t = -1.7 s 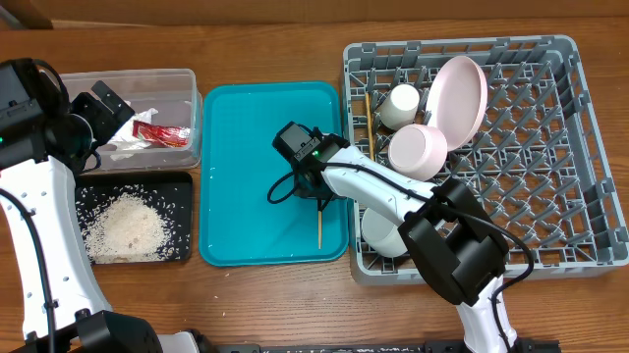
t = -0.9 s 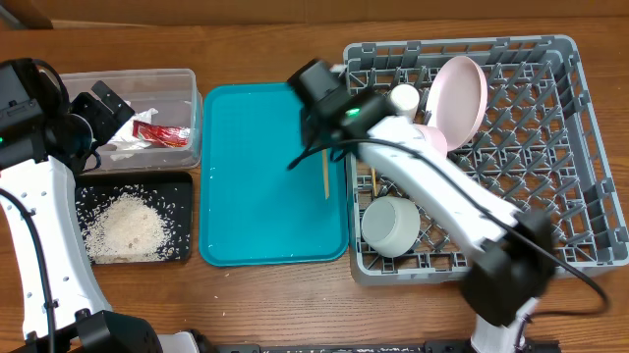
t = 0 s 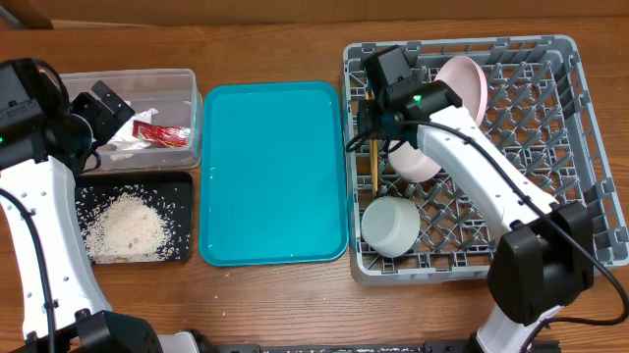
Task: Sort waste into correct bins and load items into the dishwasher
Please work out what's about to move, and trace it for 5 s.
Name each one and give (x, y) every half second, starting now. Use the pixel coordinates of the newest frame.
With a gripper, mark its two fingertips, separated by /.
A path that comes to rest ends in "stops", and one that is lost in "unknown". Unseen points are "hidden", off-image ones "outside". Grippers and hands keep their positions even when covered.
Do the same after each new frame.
wooden chopstick: (374, 141) (364, 144) (355, 147) stops
robot's right gripper: (373, 125)/(376, 125) (370, 136)/(389, 136) (359, 110)/(410, 108) (362, 113)/(414, 111) (472, 86)/(544, 87) (523, 193)/(580, 194) (462, 191)/(502, 186) (448, 199)/(486, 200) stops

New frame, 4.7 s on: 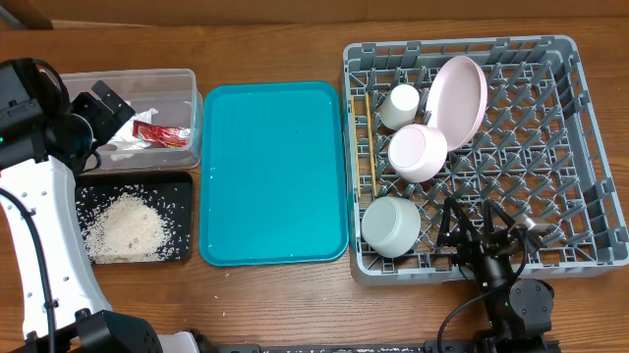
robot's left gripper: (90, 143)/(125, 104) (90, 143)/(125, 104) (90, 143)/(125, 104) (90, 143)/(125, 104) (80, 139)/(117, 98) (77, 132)/(127, 95) (98, 178)/(156, 151) (138, 171)/(191, 167) (163, 199)/(211, 195) (153, 214)/(202, 201) (150, 215)/(200, 201)

